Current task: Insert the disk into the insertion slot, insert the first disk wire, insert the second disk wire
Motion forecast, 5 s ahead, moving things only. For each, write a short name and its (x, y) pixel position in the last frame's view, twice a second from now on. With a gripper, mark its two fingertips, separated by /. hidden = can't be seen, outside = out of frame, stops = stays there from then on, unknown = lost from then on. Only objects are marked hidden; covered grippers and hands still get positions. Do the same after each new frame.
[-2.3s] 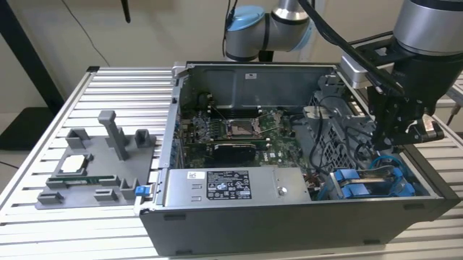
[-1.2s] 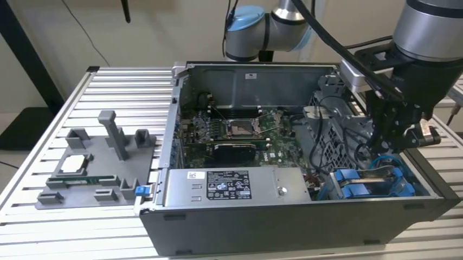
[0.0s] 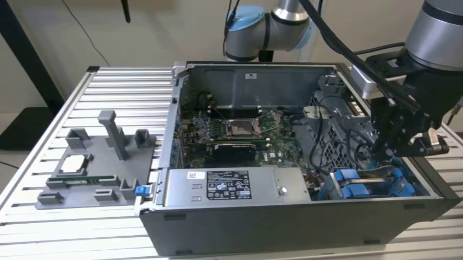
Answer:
gripper: (382, 155)/(382, 155) (383, 155)/(383, 155) (383, 156)/(383, 156) (384, 155)/(384, 155) (385, 156)/(385, 156) (385, 156)/(385, 156) (385, 156)/(385, 156) (385, 157)/(385, 157) (386, 159)/(386, 159) (386, 162)/(386, 162) (383, 164)/(383, 164)

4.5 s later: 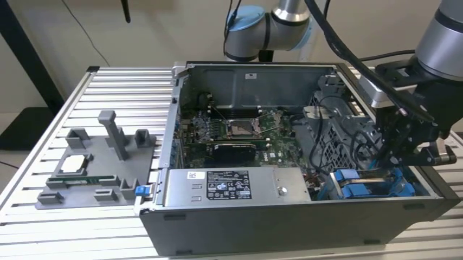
gripper: (386, 162)/(386, 162) (383, 164)/(383, 164) (382, 164)/(382, 164) (383, 165)/(383, 165) (382, 165)/(382, 165) (382, 166)/(382, 166) (382, 167)/(382, 167) (381, 169)/(381, 169) (379, 172)/(379, 172) (368, 148)/(395, 191) (371, 144)/(399, 187)

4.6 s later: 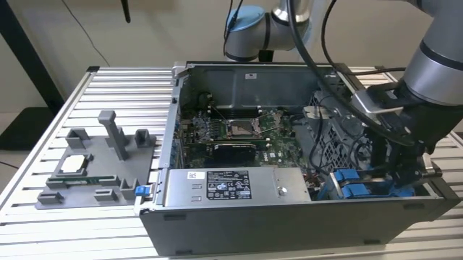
gripper: (369, 147)/(396, 190) (372, 143)/(400, 186) (374, 139)/(403, 183) (377, 134)/(408, 178) (381, 128)/(413, 172) (381, 127)/(413, 171) (381, 126)/(413, 168) (380, 124)/(412, 166) stops

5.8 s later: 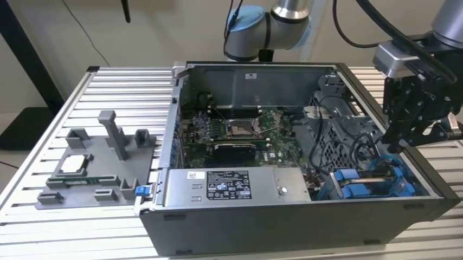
gripper: (381, 122)/(413, 162) (387, 122)/(420, 161) (392, 122)/(426, 162) (390, 121)/(422, 161) (385, 114)/(413, 155) (383, 112)/(410, 153) (383, 110)/(408, 151) (382, 109)/(407, 150) (382, 109)/(407, 150) (389, 132)/(389, 132) (389, 132)/(389, 132)

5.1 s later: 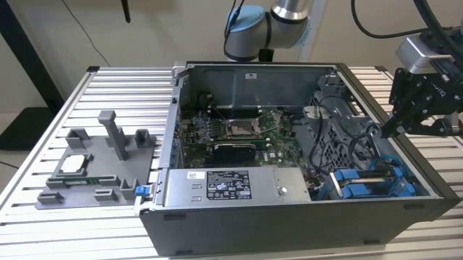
black disk cable: (362, 142) (361, 141) (360, 139) (360, 137) (359, 135) (359, 134) (357, 133) stops
gripper: (389, 132)/(389, 132) (388, 130)/(388, 130) (388, 128)/(388, 128) (388, 124)/(388, 124) (388, 120)/(388, 120) (387, 118)/(387, 118) (385, 117)/(385, 117) (383, 116)/(383, 116) stops

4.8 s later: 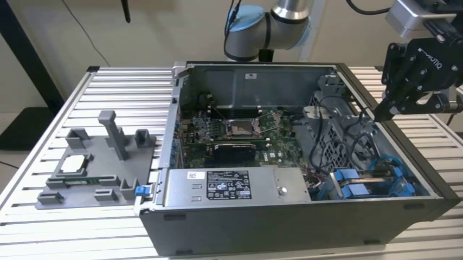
black disk cable: (356, 132) (355, 132) (355, 133) (355, 135) (355, 137) (356, 138) (356, 138) (355, 139) (355, 140) stops
gripper: (382, 115)/(382, 115) (378, 116)/(378, 116) (377, 118)/(377, 118) (378, 122)/(378, 122) (380, 125)/(380, 125) (382, 126)/(382, 126) (382, 127)/(382, 127) (382, 129)/(382, 129) (384, 131)/(384, 131) (378, 134)/(378, 134) (373, 137)/(373, 137)

